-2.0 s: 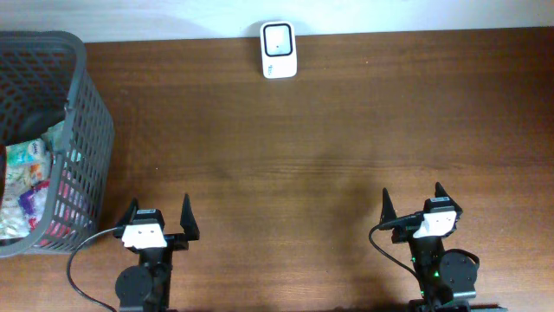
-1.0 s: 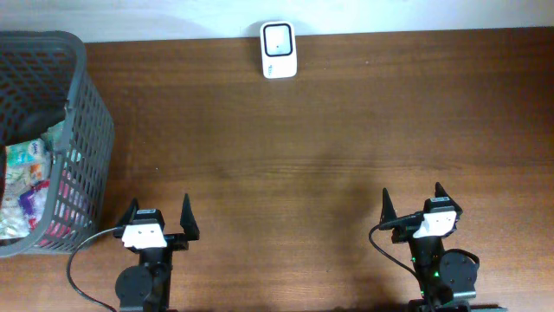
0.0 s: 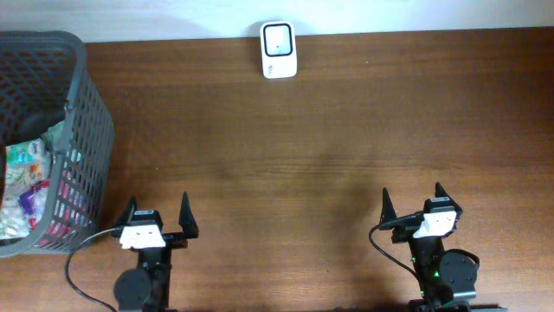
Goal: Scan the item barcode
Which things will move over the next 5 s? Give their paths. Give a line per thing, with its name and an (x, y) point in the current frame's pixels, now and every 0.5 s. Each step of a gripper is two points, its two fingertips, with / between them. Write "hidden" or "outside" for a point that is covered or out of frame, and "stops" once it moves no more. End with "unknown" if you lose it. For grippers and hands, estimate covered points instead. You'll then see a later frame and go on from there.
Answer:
red and purple packet: (50, 208) (50, 208) (50, 208) (50, 208) (50, 208) (50, 208) (49, 208) (48, 208) (30, 136) (12, 64) (134, 54)
robot's left gripper: (136, 196)/(183, 193) (89, 195)/(154, 194) (8, 71)/(95, 63) outside/(17, 89) outside/(25, 152) (6, 174)/(50, 152) (39, 200)/(80, 178) (52, 215)/(83, 199) (50, 174)/(50, 174) outside (157, 27)/(157, 27)

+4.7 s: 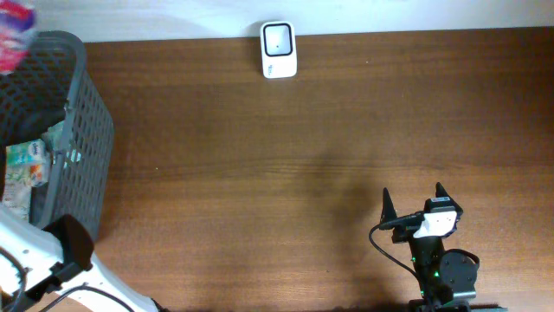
red and purple packet: (5, 35) (212, 70) (300, 145) (302, 143) stops
robot's left gripper: outside (231, 66)/(231, 66) (310, 141)/(311, 141) (289, 135)/(321, 135) (166, 77)/(210, 70) (43, 72)/(92, 45) (2, 115)/(51, 93) (26, 149)/(61, 134) (33, 149)/(66, 136) (53, 149)/(79, 141) (56, 159)/(77, 152)

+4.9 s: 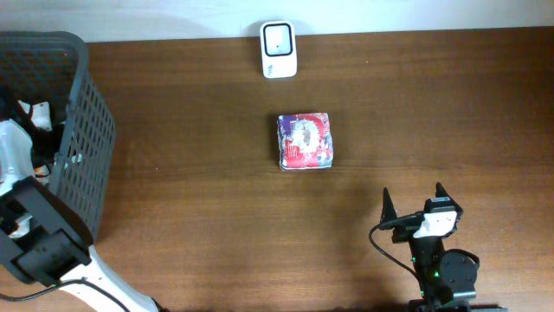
red and purple packet: (305, 141) (305, 141) (305, 141) (305, 141) (305, 141) (305, 141) (306, 142) (311, 143) (316, 144) stops
mint green wipes packet: (61, 141) (59, 137) (24, 62) (99, 42) (217, 70) (264, 130) (255, 140) (254, 144) (253, 149) stops
robot's left gripper: (56, 157)/(78, 149) (63, 155)/(70, 152) (15, 71)/(22, 68) (94, 47)/(98, 45) (224, 92)/(229, 92) (263, 148)/(267, 148) (259, 155)/(262, 155) (271, 161)/(273, 161) (247, 157)/(258, 157) (201, 90)/(249, 89) (37, 65)/(93, 41)

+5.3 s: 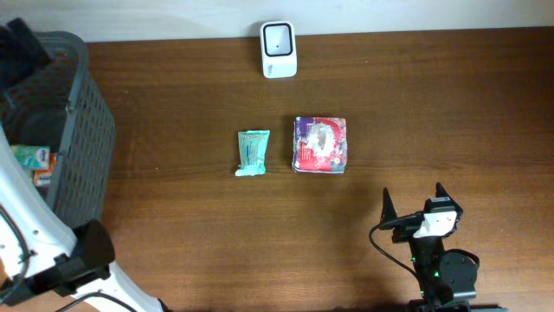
mint green wipes packet: (252, 153) (252, 153) (252, 153) (252, 153) (252, 153) (252, 153) (252, 153) (252, 153) (265, 154) (274, 154) (274, 154)
small teal tissue pack: (29, 157) (29, 157) (29, 157) hidden hidden hidden (225, 82) (225, 128) (240, 152) (238, 153) (229, 153)
robot's left gripper: outside/(36, 49) outside/(33, 119) (23, 176)/(47, 145) (31, 167)/(39, 156) (38, 139)/(38, 138) (35, 61)/(36, 60) (205, 73)/(205, 72) (220, 132)/(221, 132) (241, 152)/(241, 152) (225, 151)/(235, 152) (207, 95)/(237, 97)

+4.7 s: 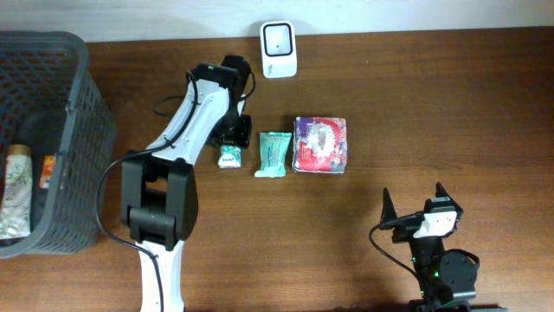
small orange tissue pack: (49, 172) (49, 172) (49, 172) (49, 172) (49, 172) hidden hidden (50, 170) (81, 57) (217, 90) (240, 115)
robot's left gripper: (218, 147)/(242, 149) (196, 74)/(230, 75) (25, 91)/(76, 60) outside/(28, 99) (38, 165)/(73, 155) (50, 173)/(76, 169) (57, 176)/(80, 174) (69, 172)/(69, 172) (49, 26)/(49, 26) (247, 111)/(247, 111) (254, 119)/(256, 119)

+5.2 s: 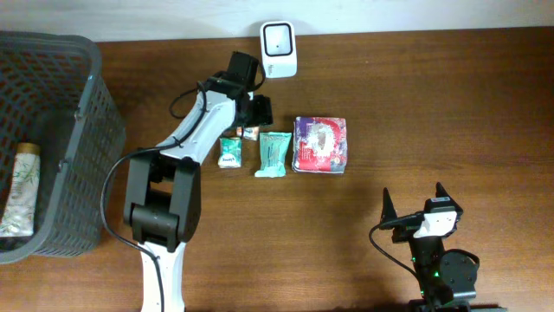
white tube with gold cap: (22, 192) (22, 192) (22, 192) (22, 192) (22, 192) (22, 171) (24, 71) (210, 85) (217, 127) (208, 126) (208, 126)
robot's left gripper: (239, 121)/(268, 117) (131, 38)/(172, 32) outside/(28, 119) outside/(33, 166) (1, 185)/(38, 177) (32, 189)/(37, 188) (11, 59)/(11, 59) (208, 85)/(208, 85) (188, 118)/(216, 119) (102, 89)/(121, 86) (117, 87)/(129, 86)

